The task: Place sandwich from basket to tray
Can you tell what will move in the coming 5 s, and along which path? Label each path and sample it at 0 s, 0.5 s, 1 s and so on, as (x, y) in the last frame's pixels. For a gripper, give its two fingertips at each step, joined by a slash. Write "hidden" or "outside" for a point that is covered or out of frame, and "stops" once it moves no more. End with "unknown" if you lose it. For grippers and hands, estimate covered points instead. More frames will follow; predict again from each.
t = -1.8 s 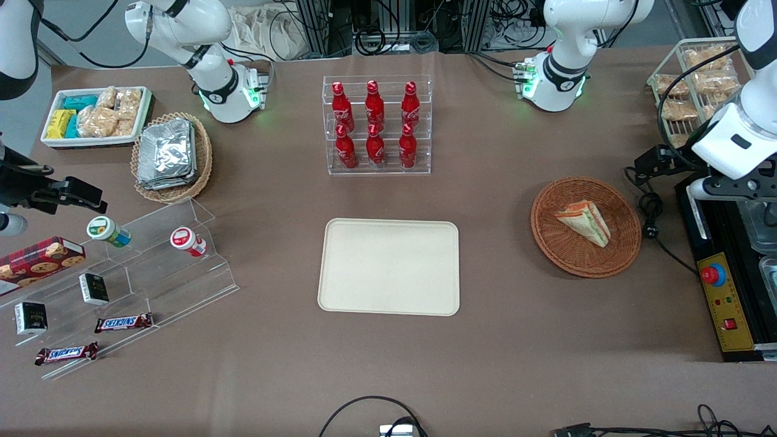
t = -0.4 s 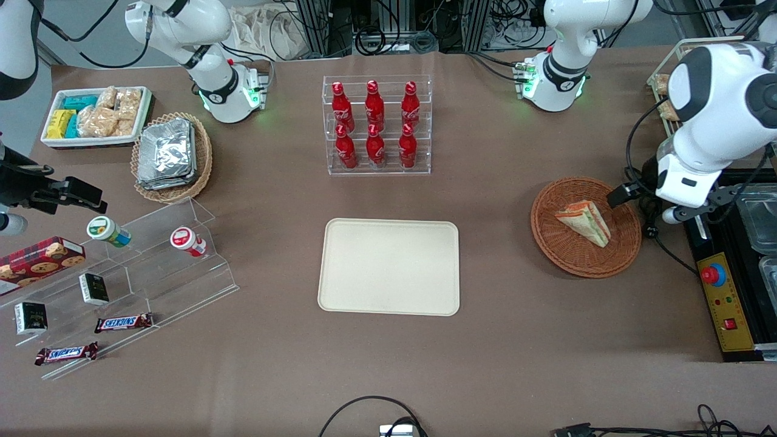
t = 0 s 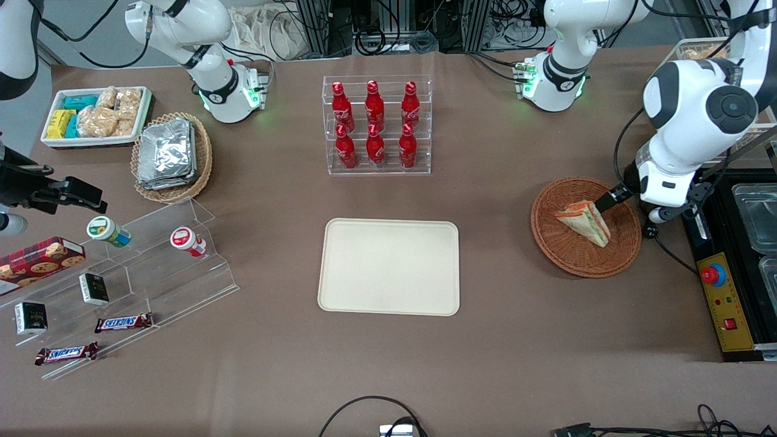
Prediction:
triangular sandwich: (585, 222) (585, 222) (585, 222) (585, 222) (587, 223) (590, 223) (593, 224) (581, 232) (542, 240) (500, 251) (464, 262)
gripper: (600, 209)/(629, 190) (586, 211)/(611, 193) (586, 214)/(608, 195) (583, 220)/(602, 200) (580, 222)/(595, 206) (583, 221)/(590, 214) (589, 215)/(596, 211) (575, 216)/(584, 215) (538, 221)/(546, 222) (499, 233)/(507, 234) (460, 239)/(468, 240)

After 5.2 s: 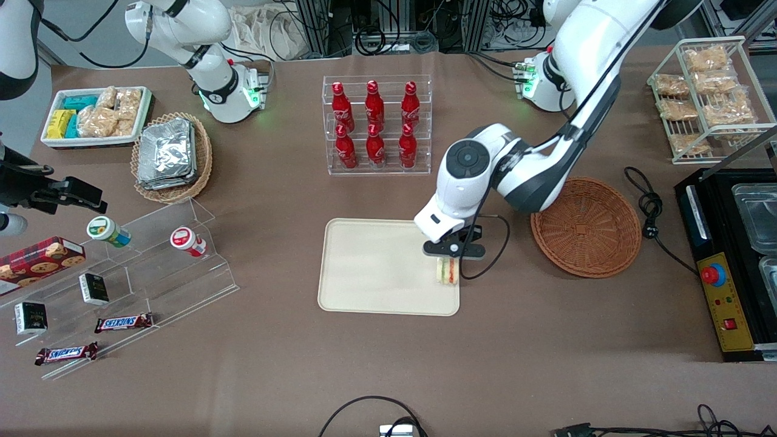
triangular sandwich: (448, 266) (436, 268) (433, 263) stops
gripper: (445, 245)/(453, 245) (433, 252)/(440, 253) (431, 252)/(439, 253) (423, 251)/(445, 253) (418, 260)/(451, 259) (440, 268)/(475, 261) (502, 277)/(540, 260) (529, 269)/(568, 250) (562, 260)/(606, 244) (625, 215)/(676, 208) (651, 182)/(705, 181)

